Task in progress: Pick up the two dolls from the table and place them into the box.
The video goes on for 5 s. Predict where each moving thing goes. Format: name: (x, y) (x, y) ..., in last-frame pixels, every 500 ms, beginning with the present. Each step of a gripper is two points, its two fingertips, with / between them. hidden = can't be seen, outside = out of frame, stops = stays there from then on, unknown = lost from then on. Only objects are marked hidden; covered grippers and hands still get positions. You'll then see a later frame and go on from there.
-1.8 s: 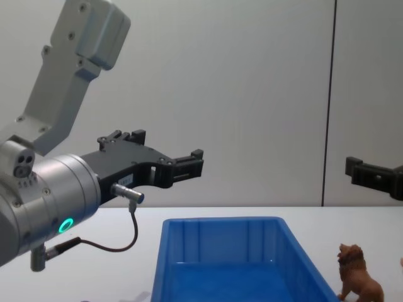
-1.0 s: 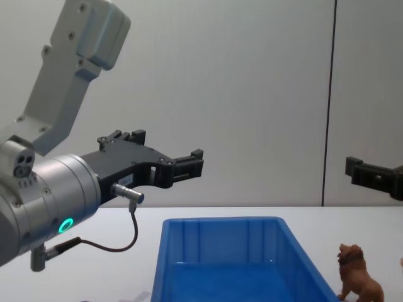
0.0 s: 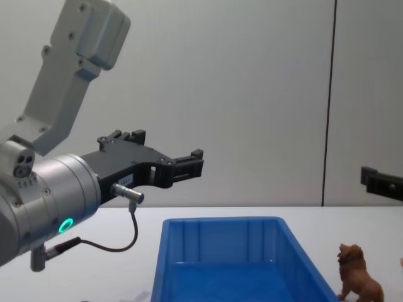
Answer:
pink toy pig: (402, 264) (402, 264) hidden hidden (402, 270) (401, 266) (390, 226) (342, 204) (281, 255) (234, 289) (199, 298)
robot's right gripper: (364, 178)/outside (382, 208)/outside (400, 242)/outside (398, 270)/outside (396, 295)/outside outside (383, 238)/outside (333, 207)/(352, 203) (276, 205)/(294, 199) (220, 214)/(257, 202) (232, 210)/(276, 198)

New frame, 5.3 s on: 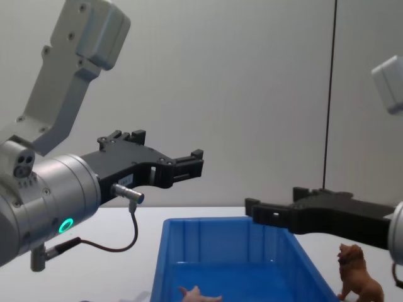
pink toy pig: (199, 298) (199, 298) (199, 298) (199, 298) (199, 298) (199, 298) (199, 298) (199, 298) (199, 298) (198, 298) (191, 299)
brown toy lion: (359, 278) (359, 278) (359, 278) (359, 278) (359, 278) (357, 268) (350, 245) (325, 205) (276, 222) (244, 279) (232, 296)
robot's right gripper: (248, 207)/(293, 196) (288, 206)/(337, 196) (322, 225)/(374, 214) (336, 259)/(390, 248) (342, 290)/(387, 281) (351, 301)/(374, 296) (352, 264)/(368, 260) (325, 219)/(340, 215) (278, 228)/(295, 222) (259, 234)/(299, 222) (293, 218)/(343, 207)

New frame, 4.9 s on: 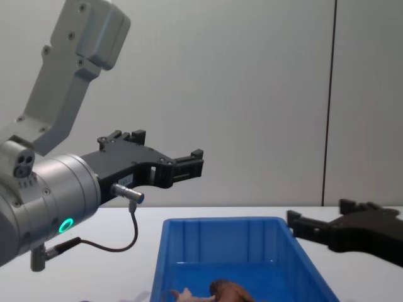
small blue toy: (85, 301) (85, 301) (85, 301) (85, 301) (85, 301) (85, 301) (85, 301) hidden (85, 301) hidden (90, 284)
robot's left gripper: (141, 138)/(195, 157) (141, 138)/(195, 157) (140, 139)/(193, 159) (117, 155)/(171, 175) (88, 181)/(143, 199) (74, 208)/(130, 223) (66, 242)/(122, 255) (59, 270)/(115, 284) (69, 295)/outside outside (82, 273)/(92, 276)
robot's right gripper: (288, 220)/(337, 209) (321, 209)/(373, 200) (331, 205)/(385, 197) (335, 204)/(389, 196) stops

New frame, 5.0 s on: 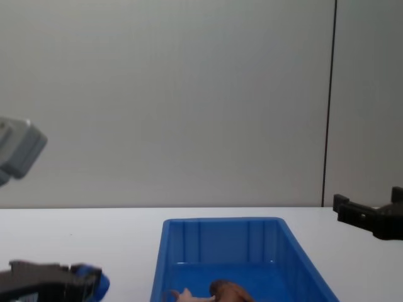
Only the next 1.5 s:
small blue toy: (90, 284) (131, 259) (171, 234) (196, 219)
robot's left gripper: (82, 273)/(92, 276) (110, 208)/(116, 211) (155, 172)/(162, 174) (200, 150)/(227, 161)

